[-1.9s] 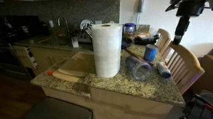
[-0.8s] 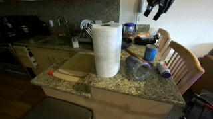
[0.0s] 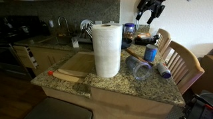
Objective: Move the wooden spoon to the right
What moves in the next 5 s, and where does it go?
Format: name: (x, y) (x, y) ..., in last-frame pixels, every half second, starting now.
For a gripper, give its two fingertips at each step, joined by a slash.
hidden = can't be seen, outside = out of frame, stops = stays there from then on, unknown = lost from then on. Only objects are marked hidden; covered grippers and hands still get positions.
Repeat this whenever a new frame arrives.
gripper: (147, 23)/(138, 20) (146, 25)/(136, 26) (143, 26)/(133, 27) (146, 30)/(136, 32) (145, 34)/(135, 35) (144, 34)/(134, 35) (141, 39)/(131, 40) (142, 41)/(132, 43) (143, 45)/(133, 46) (139, 43)/(129, 43) (139, 47)/(129, 48)

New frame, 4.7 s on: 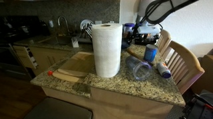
wooden spoon: (139, 58) (139, 58) (139, 58) (139, 58) (139, 58) (139, 58) (139, 58) (139, 58) (138, 55) (141, 43) (143, 33)
gripper: (139, 44)/(129, 44) (139, 47)/(129, 48) (139, 52)/(130, 53) (139, 51)/(130, 53) (140, 53)/(130, 55) (140, 55)/(131, 57) (139, 56)/(131, 57) (136, 56)/(132, 57) (135, 56)/(133, 56) (137, 39)/(134, 40) (144, 26)/(141, 26)

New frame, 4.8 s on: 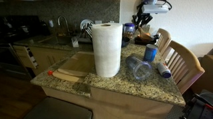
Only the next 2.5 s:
wooden spoon: (143, 33) (144, 33) (146, 34) (146, 36) (149, 41) (145, 47)
gripper: (139, 30)/(136, 30) (152, 24)/(149, 24) (153, 30)/(150, 30) (150, 32)/(147, 32) (151, 40)/(148, 40) (152, 41)/(147, 40)

